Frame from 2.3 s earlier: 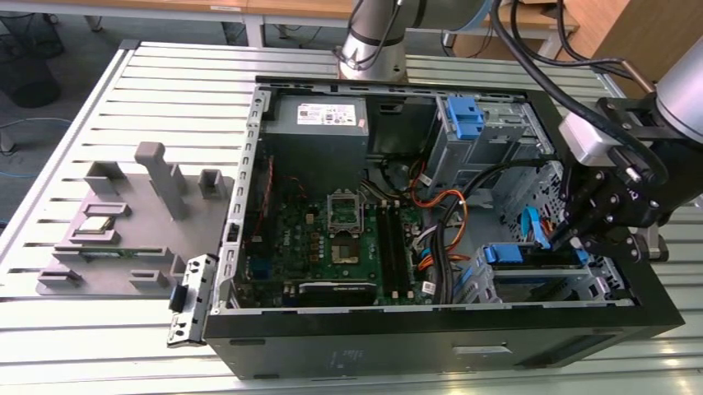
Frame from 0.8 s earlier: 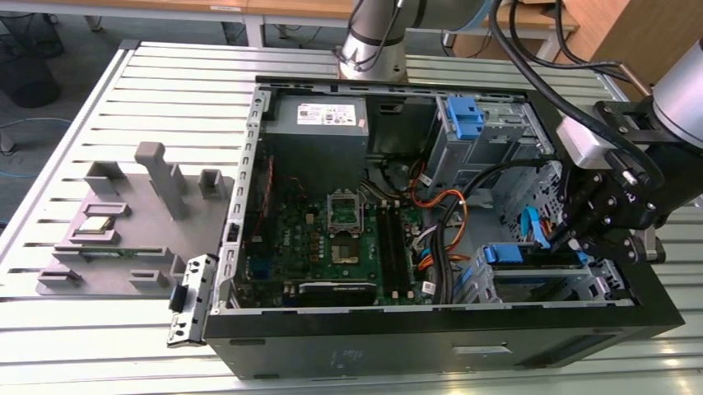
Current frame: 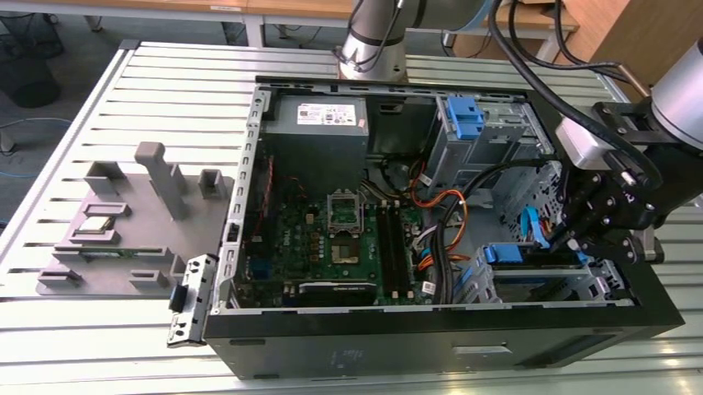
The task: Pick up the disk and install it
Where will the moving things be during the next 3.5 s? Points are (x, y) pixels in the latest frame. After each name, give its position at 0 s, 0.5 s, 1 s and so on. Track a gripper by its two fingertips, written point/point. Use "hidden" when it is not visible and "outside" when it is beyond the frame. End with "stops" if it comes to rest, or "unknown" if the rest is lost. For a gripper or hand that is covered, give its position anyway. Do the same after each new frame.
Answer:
gripper: (563, 242)/(566, 248) (562, 241)/(566, 250) (562, 239)/(568, 251) (565, 235)/(571, 247) (570, 229)/(577, 241) (575, 224)/(582, 236) stops

